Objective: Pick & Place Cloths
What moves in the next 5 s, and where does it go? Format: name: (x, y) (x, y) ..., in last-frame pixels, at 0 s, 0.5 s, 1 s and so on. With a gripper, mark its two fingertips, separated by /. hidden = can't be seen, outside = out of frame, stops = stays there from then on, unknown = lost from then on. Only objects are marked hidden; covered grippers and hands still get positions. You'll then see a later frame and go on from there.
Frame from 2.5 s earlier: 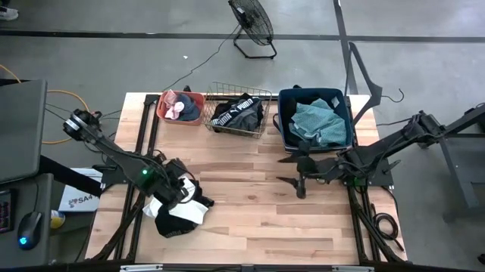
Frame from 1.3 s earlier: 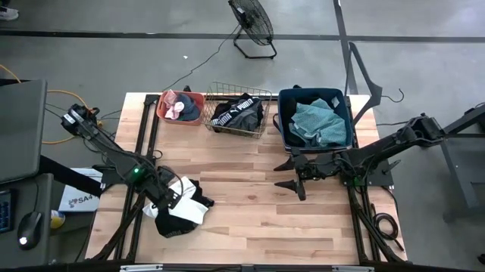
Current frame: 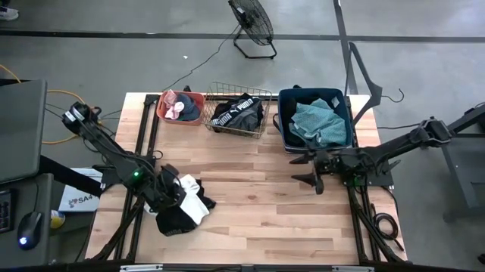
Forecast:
white sock: (192, 199) (193, 164) (195, 129) (194, 104) (184, 83) (178, 104) (179, 106) stops
robot's left gripper: (183, 189)/(183, 189) (191, 162)/(191, 162) (191, 126)/(191, 126) (186, 94)/(186, 94) (179, 75)/(179, 75) (179, 87)/(179, 87) (183, 97)/(183, 97) (183, 103)/(183, 103) (186, 106)/(186, 106) (183, 100)/(191, 103) (179, 95)/(188, 98)
robot's right gripper: (291, 176)/(289, 164) (297, 175)/(294, 162) (300, 171)/(298, 159) (301, 166)/(300, 155) stops

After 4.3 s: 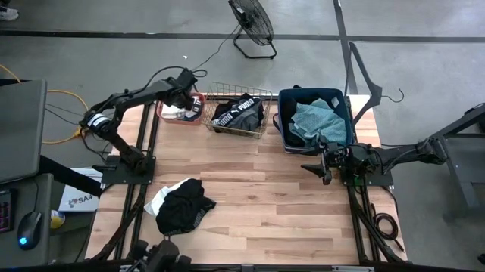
black underwear: (183, 208) (183, 208) (183, 208) (183, 208) (183, 208) (183, 208) (183, 208) (184, 207) (197, 191) (221, 153) (229, 116)
robot's left gripper: (185, 104)/(189, 105) (180, 95)/(190, 98) (181, 115)/(189, 119) (188, 148)/(193, 156) (190, 167)/(194, 177) (188, 182)/(194, 190) (186, 186)/(193, 193) (191, 187)/(192, 188) (204, 176)/(204, 177) (218, 137)/(218, 138) (229, 88)/(229, 88)

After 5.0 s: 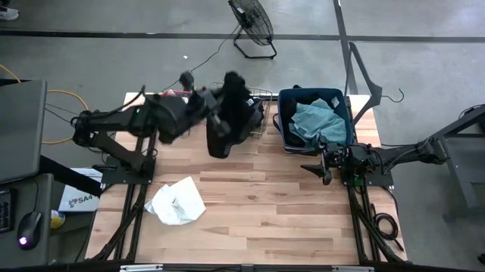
black underwear: (229, 116) (236, 78) (232, 97) (229, 109) stops
robot's left gripper: (229, 88)/(229, 88) (233, 55)/(233, 55) (233, 78)/(233, 78) (237, 101)/(237, 102) (236, 115)/(236, 115) (238, 121)/(238, 122) (235, 117)/(241, 122) (232, 111)/(240, 117) (225, 107)/(230, 113) (196, 152)/(196, 153) (177, 184)/(177, 186)

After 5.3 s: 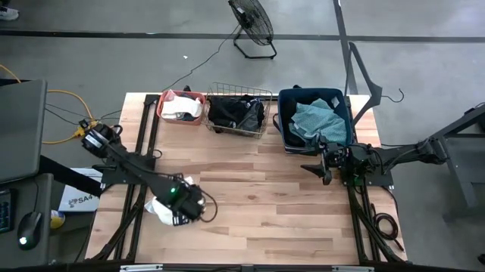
white underwear: (177, 202) (181, 197) (187, 189) (210, 167) (232, 122) (239, 103) (237, 107) stops
robot's left gripper: (181, 195)/(182, 205) (174, 200)/(181, 213) (176, 193)/(183, 199) (205, 170)/(205, 170) (224, 109)/(225, 109) (239, 96)/(239, 96) (231, 113)/(231, 113) (234, 117)/(234, 117) (232, 104)/(239, 109) (241, 100)/(250, 112) (247, 147)/(247, 163)

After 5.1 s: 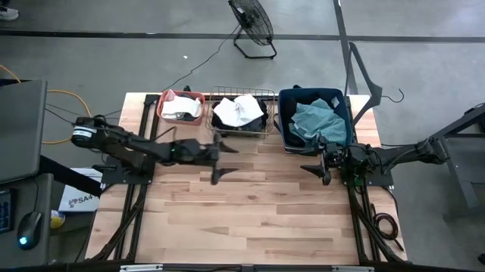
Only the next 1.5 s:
robot's left gripper: (240, 152)/(240, 168) (210, 161)/(207, 177) (201, 161)/(199, 177) (194, 152)/(194, 168)

